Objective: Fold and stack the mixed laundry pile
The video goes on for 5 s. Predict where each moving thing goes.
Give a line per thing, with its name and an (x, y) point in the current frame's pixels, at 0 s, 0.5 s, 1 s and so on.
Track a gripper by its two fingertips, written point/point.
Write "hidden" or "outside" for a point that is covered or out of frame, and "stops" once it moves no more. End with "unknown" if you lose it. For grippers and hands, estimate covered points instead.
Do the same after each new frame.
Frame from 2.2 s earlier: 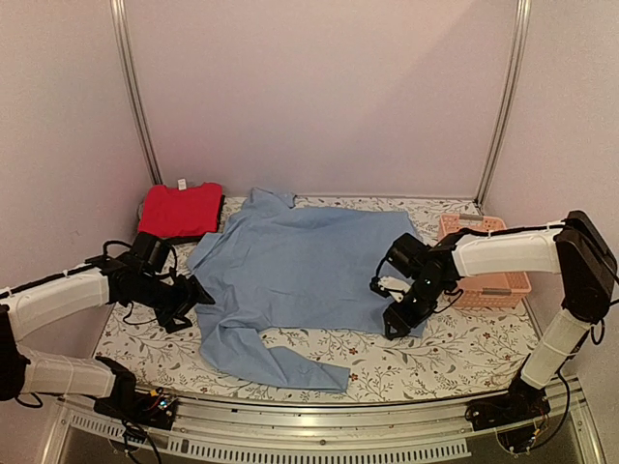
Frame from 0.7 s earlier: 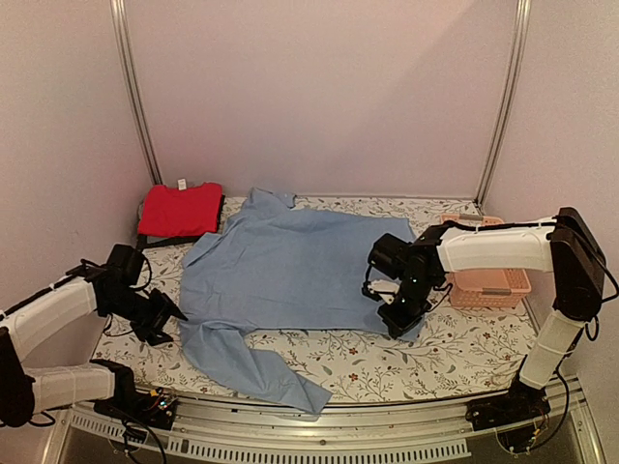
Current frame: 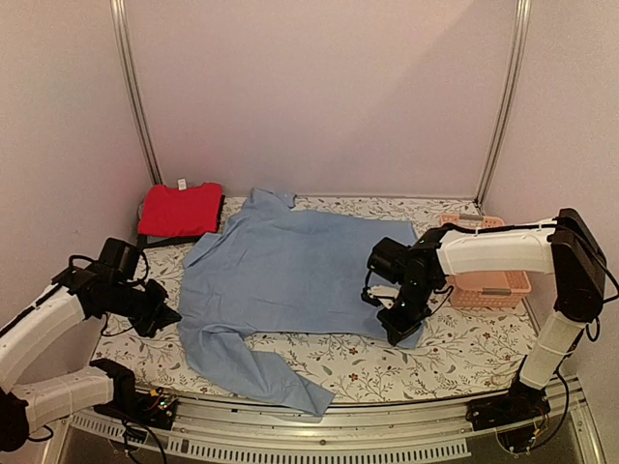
light blue long-sleeved shirt: (285, 287) (285, 290) (287, 290) (286, 290) (285, 287) (290, 277) (294, 272) (295, 272) (295, 272) (287, 288) (287, 296)
robot's left gripper: (181, 318)/(181, 318) (175, 360)/(188, 341) (190, 355)/(198, 345) (183, 342)/(183, 342) (181, 295)/(181, 295) (210, 256)/(210, 256) (226, 253)/(230, 249) (195, 253)/(208, 238) (208, 279)/(212, 275) (183, 311)/(198, 293) (182, 297)/(201, 279)
robot's right gripper: (391, 343)/(391, 343) (387, 352)/(388, 352) (388, 351)/(389, 351) (388, 352)/(388, 352) (387, 344)/(387, 344) (395, 301)/(396, 301) (398, 292)/(411, 287) (386, 275)/(400, 272) (386, 304)/(397, 303) (376, 324)/(392, 319) (380, 296)/(398, 295)

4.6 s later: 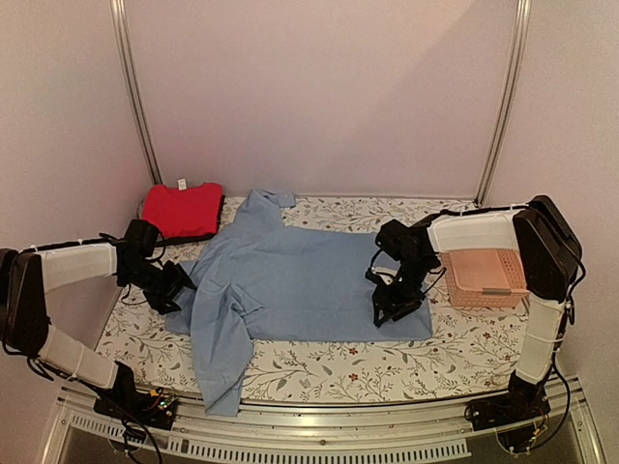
light blue long-sleeved shirt: (286, 290) (287, 297) (287, 305) (288, 316) (288, 316) (288, 316) (288, 316) (289, 309) (289, 307) (288, 315) (288, 323)
robot's left gripper: (180, 307)/(196, 288) (188, 290)/(207, 274) (209, 306)/(221, 297) (201, 274)/(225, 256) (222, 210)/(246, 201) (225, 223)/(247, 219) (238, 228)/(245, 228) (243, 217)/(243, 217) (234, 183)/(234, 183) (220, 209)/(220, 209) (208, 248)/(208, 248)
robot's right gripper: (377, 323)/(393, 319) (376, 292)/(393, 291) (374, 316)/(390, 317) (384, 304)/(401, 307) (394, 247)/(410, 247) (396, 257)/(413, 254) (396, 258)/(407, 256) (400, 256)/(401, 256) (407, 235)/(407, 235) (418, 264)/(419, 264) (419, 280)/(419, 280)

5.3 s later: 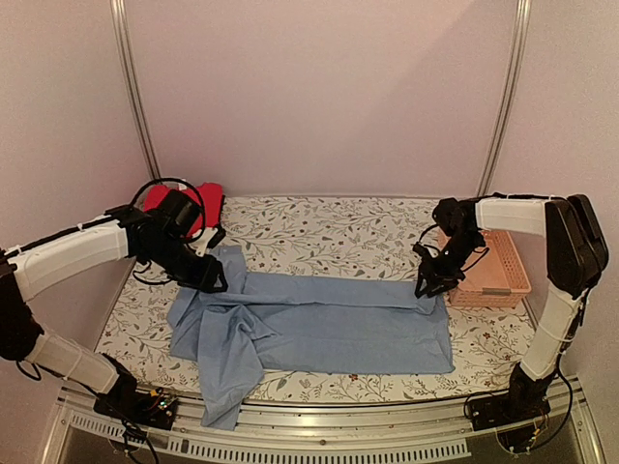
robot's left gripper: (210, 285)/(226, 288) (172, 263)/(193, 249) (198, 262)/(216, 251) (218, 253)/(219, 253) (204, 198)/(205, 198) (208, 244)/(229, 239) (223, 250)/(228, 250) (228, 202)/(229, 201) (271, 196)/(272, 196) (284, 205)/(285, 206) (284, 212)/(285, 213)
robot's right gripper: (417, 294)/(428, 295) (398, 271)/(411, 272) (359, 291)/(370, 292) (327, 294)/(338, 295) (311, 282)/(321, 285) (325, 258)/(336, 262) (330, 262)/(341, 266) (336, 247)/(348, 252) (320, 212)/(329, 216) (300, 214)/(302, 212) (308, 224)/(308, 222)

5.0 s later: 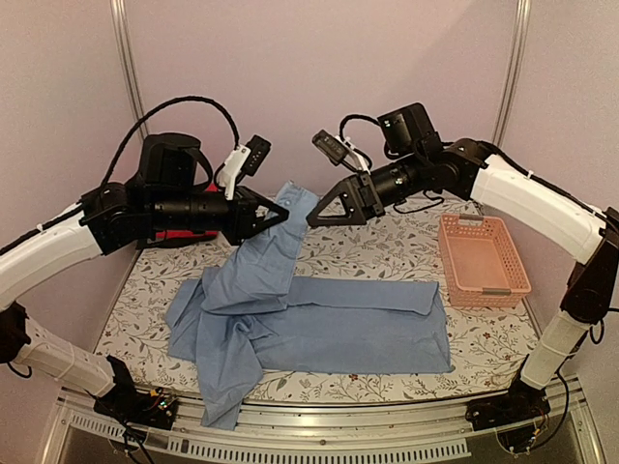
light blue long-sleeved shirt: (290, 319) (291, 320) (292, 323) (292, 328) (296, 325) (294, 328) (294, 328) (294, 328) (289, 318) (285, 309) (285, 306)
robot's left gripper: (286, 214)/(287, 214) (296, 224)/(296, 225) (214, 194)/(243, 207) (231, 299)/(251, 302) (218, 308)/(239, 308) (207, 288)/(232, 286) (204, 286)/(229, 284) (211, 290)/(235, 285) (205, 287)/(222, 279) (189, 249)/(211, 235) (214, 290)/(236, 280)
robot's right gripper: (308, 223)/(308, 221) (305, 227)/(309, 225) (290, 291)/(290, 291) (292, 302)/(292, 302) (361, 269)/(361, 269) (386, 280)/(386, 280) (398, 301)/(414, 298) (384, 276)/(401, 273) (358, 297)/(371, 296) (344, 273)/(356, 272) (337, 310)/(349, 308)

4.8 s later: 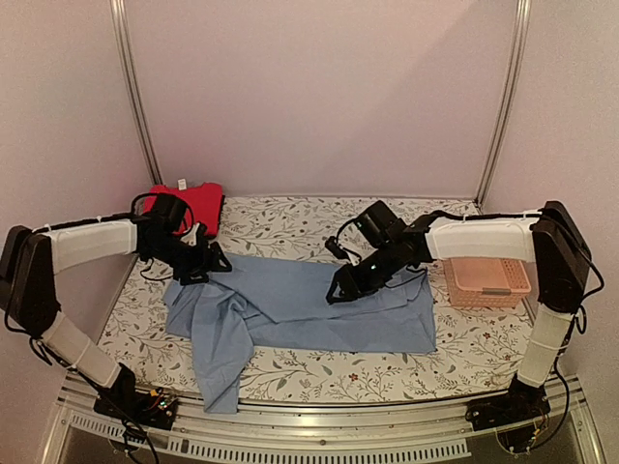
light blue long-sleeved shirt: (285, 309) (285, 302) (285, 299) (285, 299) (285, 299) (285, 299) (286, 298) (293, 293) (289, 288) (286, 287) (291, 292)
robot's left gripper: (208, 278)/(230, 268) (212, 280)/(233, 269) (185, 264)/(209, 249) (176, 268)/(199, 252) (174, 264)/(195, 248) (172, 269)/(194, 252) (170, 270)/(192, 253) (175, 274)/(197, 258) (178, 275)/(199, 260) (176, 248)/(195, 233) (175, 219)/(187, 209)
robot's right gripper: (329, 298)/(341, 295) (339, 290)/(351, 289) (282, 302)/(293, 299) (225, 389)/(230, 379) (228, 410)/(233, 392) (222, 398)/(227, 381) (235, 386)/(235, 385) (208, 300)/(208, 300) (255, 210)/(255, 210) (209, 200)/(209, 200) (179, 234)/(179, 234)

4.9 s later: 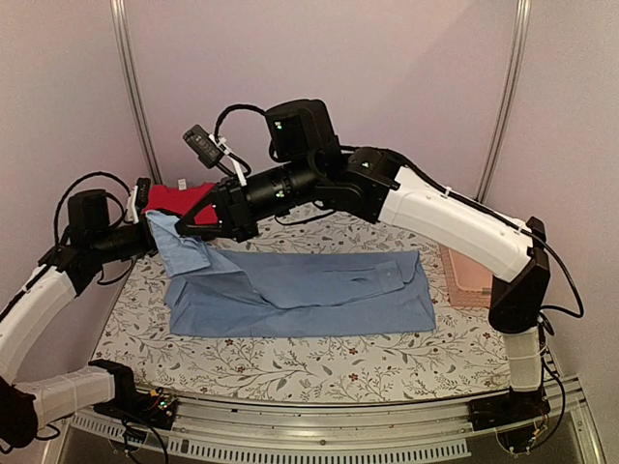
robot's left gripper: (180, 232)/(194, 221) (173, 205)/(177, 201) (194, 226)/(202, 229) (196, 232)/(196, 233) (182, 258)/(181, 258) (179, 264)/(179, 265) (177, 256)/(176, 257) (155, 271)/(155, 272) (148, 252)/(148, 252) (192, 200)/(192, 200) (215, 142)/(215, 142)
robot's right gripper: (178, 229)/(178, 229) (210, 261)/(210, 261) (214, 239)/(214, 239) (260, 245)/(265, 242) (378, 288)/(388, 288) (403, 293)/(418, 292) (412, 299)/(412, 299) (420, 297)/(420, 297) (421, 288)/(421, 288) (404, 280)/(416, 280) (389, 232)/(404, 234)

